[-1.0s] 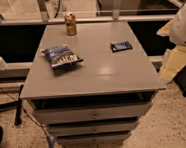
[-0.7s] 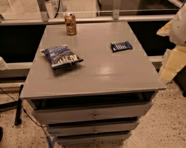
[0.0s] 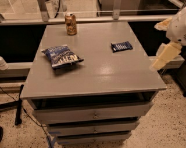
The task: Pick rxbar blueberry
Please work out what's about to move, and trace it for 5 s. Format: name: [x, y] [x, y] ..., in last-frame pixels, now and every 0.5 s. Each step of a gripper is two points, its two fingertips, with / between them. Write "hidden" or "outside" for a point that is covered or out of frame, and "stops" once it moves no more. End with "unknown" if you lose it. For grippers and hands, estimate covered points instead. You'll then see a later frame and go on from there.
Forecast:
blue rxbar blueberry bar: [121, 47] [121, 47] [121, 47] [121, 47] [121, 47] [122, 46] [122, 46] [121, 45] [120, 43] stops
robot gripper: [151, 69]/[155, 27] [141, 61]/[148, 26] [130, 58]/[138, 32] [124, 56]/[133, 35] [121, 55]/[130, 38] [121, 53]/[129, 38] [121, 50]/[128, 39] [121, 48]/[127, 39] [123, 46]/[126, 40] stops

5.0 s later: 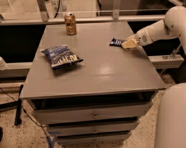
robot gripper: [122, 46]/[126, 40] [122, 46]/[125, 40] [122, 46]/[125, 40] [121, 47]/[125, 40] [119, 49]/[124, 40] [119, 51]/[125, 38] [121, 49]/[129, 33] [124, 49]/[131, 31] [125, 51]/[133, 32] [122, 50]/[126, 37] [120, 48]/[122, 41]

